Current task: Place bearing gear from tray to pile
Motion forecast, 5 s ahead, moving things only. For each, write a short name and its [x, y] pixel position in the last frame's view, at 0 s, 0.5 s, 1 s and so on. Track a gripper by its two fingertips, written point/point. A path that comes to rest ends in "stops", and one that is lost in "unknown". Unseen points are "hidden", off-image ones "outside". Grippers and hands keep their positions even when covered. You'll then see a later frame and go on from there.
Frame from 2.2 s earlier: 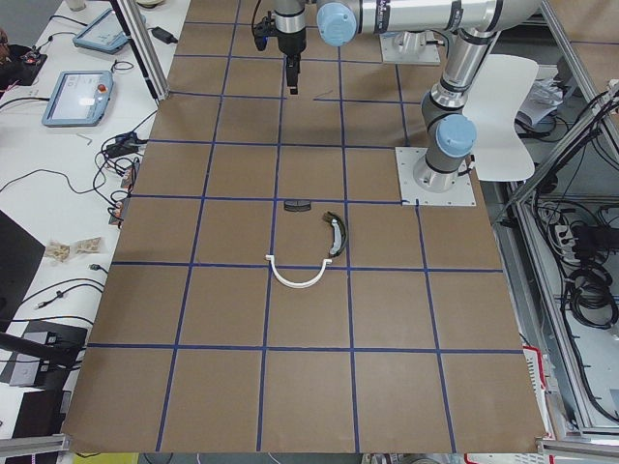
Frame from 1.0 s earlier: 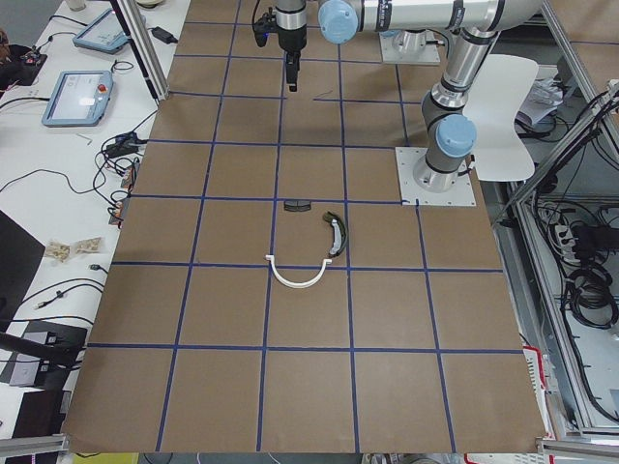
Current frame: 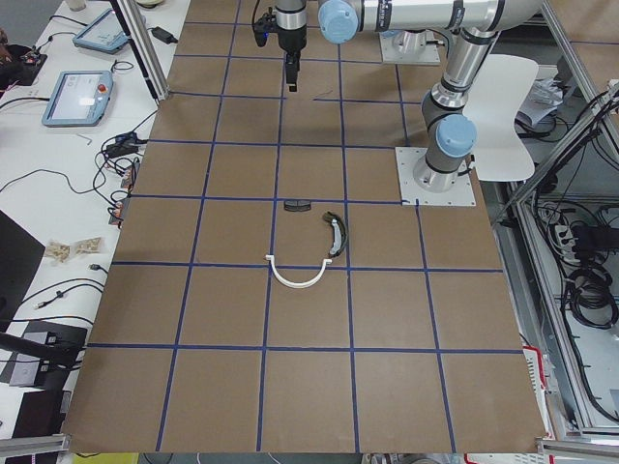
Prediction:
robot's left gripper: [293, 92]/[296, 73] [294, 91]/[296, 72] [292, 94]/[296, 75] [292, 94]/[295, 75] [292, 95]/[296, 76] [291, 96]/[295, 77] [291, 98]/[294, 79] [292, 95]/[296, 77] [291, 93]/[296, 76] [289, 102]/[293, 86] [290, 114]/[294, 99]
robot's right gripper: outside outside outside [286, 20]/[283, 18] [287, 62]/[285, 59] [294, 103]/[294, 99] [291, 104]/[290, 94] [273, 66]/[275, 55] [265, 24]/[270, 15] outside outside

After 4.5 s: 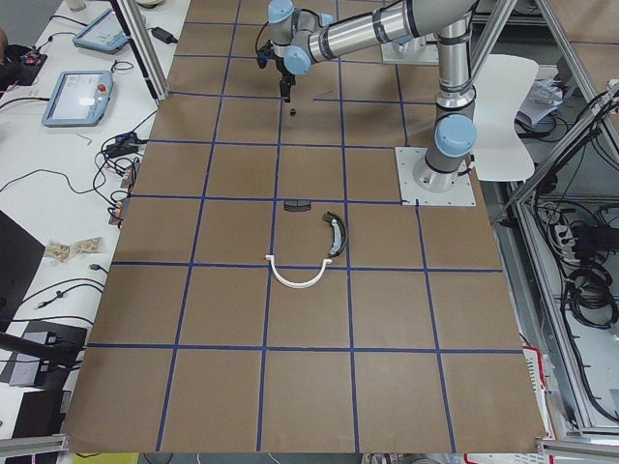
small black bearing gear: [293, 112] [293, 112] [293, 112] [293, 112] [292, 112] [287, 111] [280, 142] [273, 183] [272, 215] [285, 224] [294, 229]
robot's left gripper: [288, 103]/[293, 87] [290, 115]/[295, 99] [294, 120]/[298, 105] [294, 118]/[297, 109] [295, 117]/[297, 113] [291, 114]/[292, 110] [269, 126]/[269, 122] [261, 175]/[262, 170] [276, 226]/[277, 221] [294, 229]/[294, 223] [297, 230]/[297, 219]
robot's right gripper: outside outside outside outside outside outside outside outside outside [279, 30]/[279, 27] [285, 70]/[286, 67]

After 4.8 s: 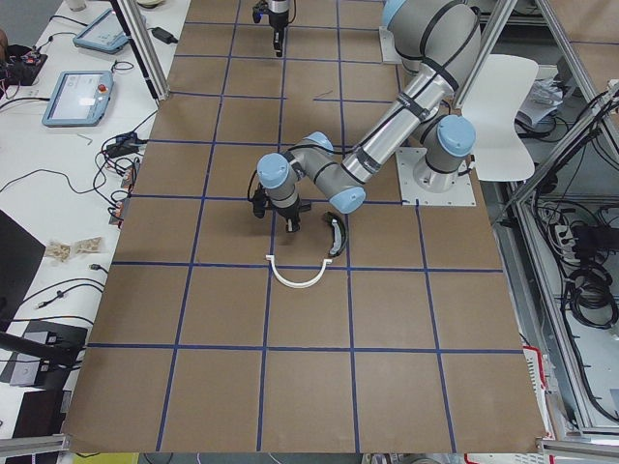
small black bearing gear: [279, 54] [291, 77] [302, 98] hidden hidden [301, 109] [301, 109] [301, 109] [301, 109] [288, 114] [275, 119]
robot's left gripper: [297, 228]/[297, 222] [293, 233]/[294, 212] [273, 213]/[278, 190] [263, 182]/[270, 161] [265, 147]/[271, 128] [276, 119]/[281, 103] [289, 112]/[294, 97] [298, 116]/[302, 101] [300, 116]/[303, 103] [300, 113]/[300, 108] [282, 114]/[283, 109]
robot's right gripper: [280, 56]/[280, 53] [299, 93]/[300, 89] [302, 100]/[304, 97] [290, 88]/[294, 77] [283, 46]/[285, 34] [290, 11]/outside [291, 0]/outside outside stops

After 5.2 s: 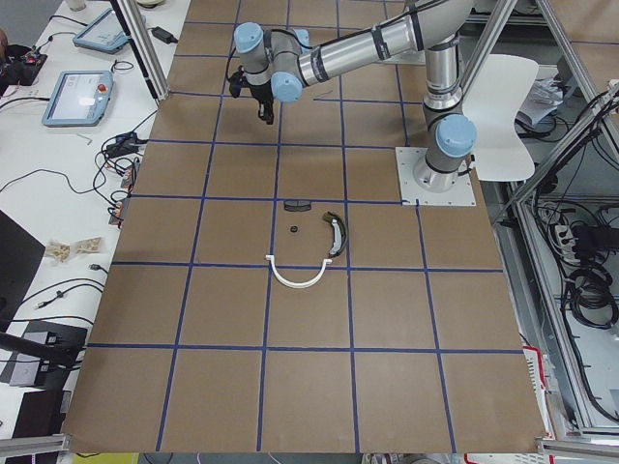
small black bearing gear: [269, 122] [275, 166] [282, 211] [287, 244] [289, 242] stops
robot's left gripper: [270, 126]/[271, 121] [274, 197]/[275, 191] [289, 239]/[289, 232] [291, 241]/[291, 235] [291, 240]/[291, 233] [291, 242]/[292, 230] [281, 240]/[283, 213] [268, 190]/[271, 166] [270, 129]/[276, 109] [283, 95]/[293, 78] [296, 84]/[306, 66]

